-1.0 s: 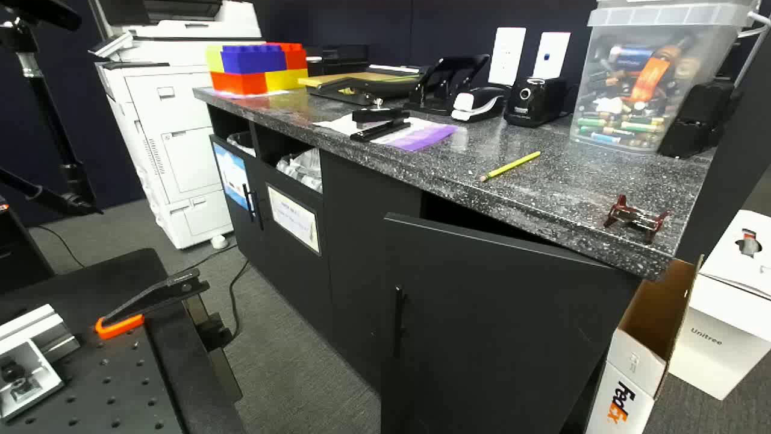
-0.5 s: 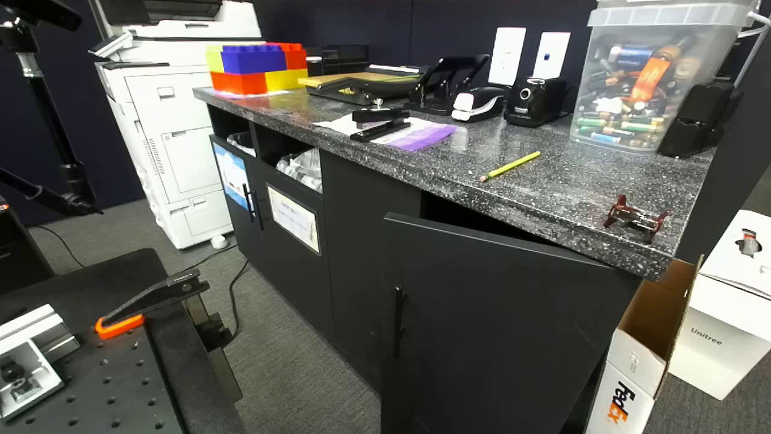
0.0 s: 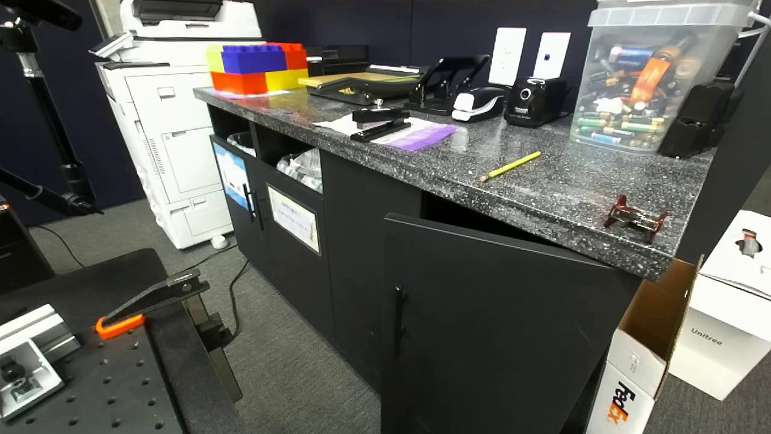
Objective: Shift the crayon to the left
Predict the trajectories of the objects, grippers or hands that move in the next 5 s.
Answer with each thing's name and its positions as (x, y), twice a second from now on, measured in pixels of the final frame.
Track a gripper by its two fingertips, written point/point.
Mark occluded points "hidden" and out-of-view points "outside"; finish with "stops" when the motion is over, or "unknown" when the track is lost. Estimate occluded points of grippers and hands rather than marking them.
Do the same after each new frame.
yellow pencil: (511, 166) (511, 166) (511, 166) (511, 166) (511, 166) (511, 166) (511, 166) (513, 167) (509, 162) (486, 143) (463, 124)
black robot gripper: outside outside outside outside (471, 115)/(534, 124) (478, 137)/(533, 153) (481, 151)/(529, 169) (489, 163)/(518, 174) (491, 167)/(500, 171) (466, 148)/(475, 151) (442, 128)/(449, 130)

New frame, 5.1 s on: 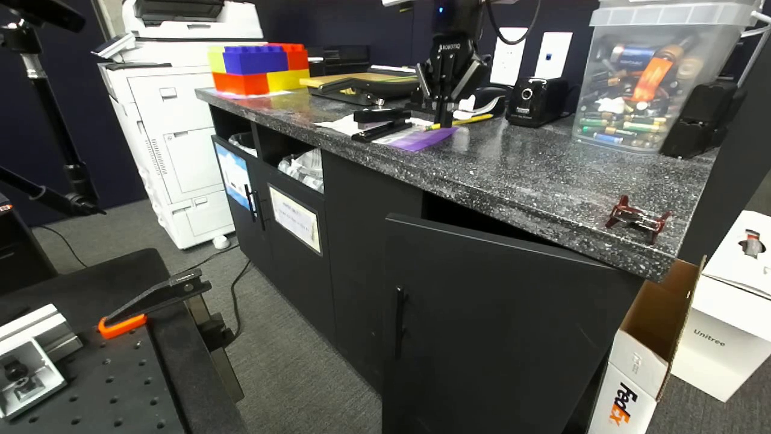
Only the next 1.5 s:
yellow pencil: (460, 122) (450, 145) (444, 149) (446, 149)
black robot gripper: (438, 125)/(446, 128) (432, 149)/(439, 151) stops

